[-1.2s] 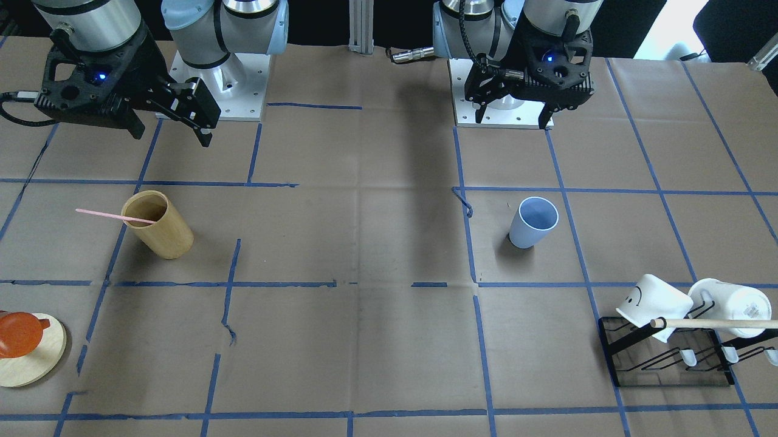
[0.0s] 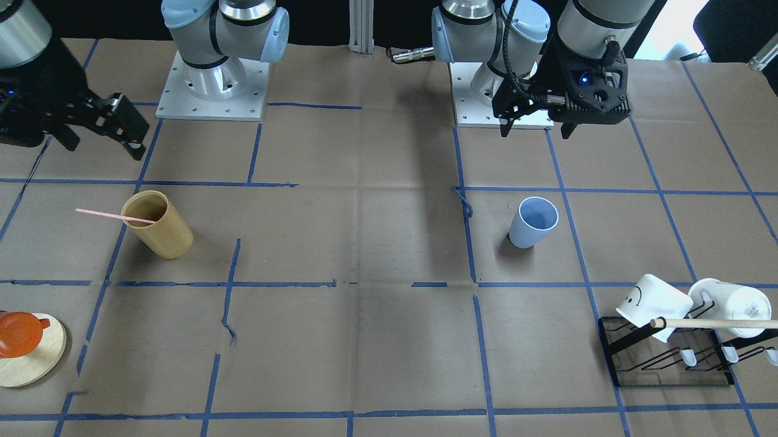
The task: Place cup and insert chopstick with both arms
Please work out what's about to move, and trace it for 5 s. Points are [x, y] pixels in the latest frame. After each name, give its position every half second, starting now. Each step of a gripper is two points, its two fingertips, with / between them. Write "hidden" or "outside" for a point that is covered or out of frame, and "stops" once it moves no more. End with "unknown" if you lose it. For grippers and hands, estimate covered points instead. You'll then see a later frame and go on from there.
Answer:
light blue cup: [532, 222] [532, 222] [527, 226] [508, 237] [489, 248] [450, 259] [397, 270] [370, 274] stops
pink chopstick: [118, 216] [118, 216] [118, 216] [120, 216] [121, 216] [117, 213] [110, 207] [101, 193] [97, 173] [122, 157] [162, 170]
tan bamboo holder: [158, 225] [158, 225] [158, 225] [158, 225] [158, 225] [149, 219] [134, 209] [128, 205] stops
robot's left gripper: [562, 137]/[506, 135] [566, 184]/[517, 182] [545, 213]/[507, 211] [529, 218]/[512, 217] [506, 232]/[503, 232] [403, 260]/[401, 260] [358, 269]/[356, 269] [352, 267]/[350, 268] [368, 262]/[334, 265] [416, 247]/[361, 247] [528, 169]/[468, 164]
robot's right gripper: [136, 156]/[75, 146] [81, 184]/[22, 174] [103, 212]/[50, 201] [115, 213]/[64, 201] [107, 214]/[74, 206] [94, 213]/[86, 211] [87, 211]/[83, 210] [68, 205]/[64, 204] [57, 175]/[53, 174] [99, 161]/[94, 160] [152, 175]/[146, 175]

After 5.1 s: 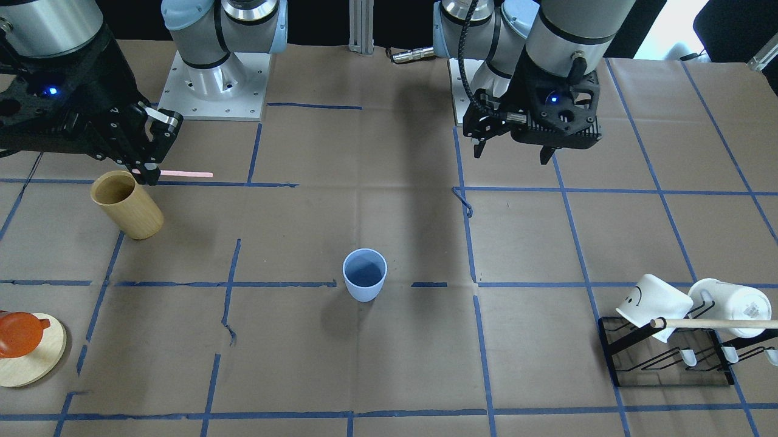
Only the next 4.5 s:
pink chopstick: [169, 172] hidden hidden hidden hidden hidden hidden hidden [378, 282] [378, 282]
robot's left gripper: [537, 163]/[477, 158] [551, 154]/[490, 148] [550, 148]/[490, 143] stops
robot's right gripper: [156, 179]/[151, 179] [236, 221]/[230, 221] [336, 253]/[331, 252] [353, 281]/[348, 280] [353, 297]/[349, 297] [364, 302]/[339, 299] [340, 282]/[275, 272] [222, 215]/[151, 202] [192, 181]/[126, 167] [193, 180]/[129, 166]

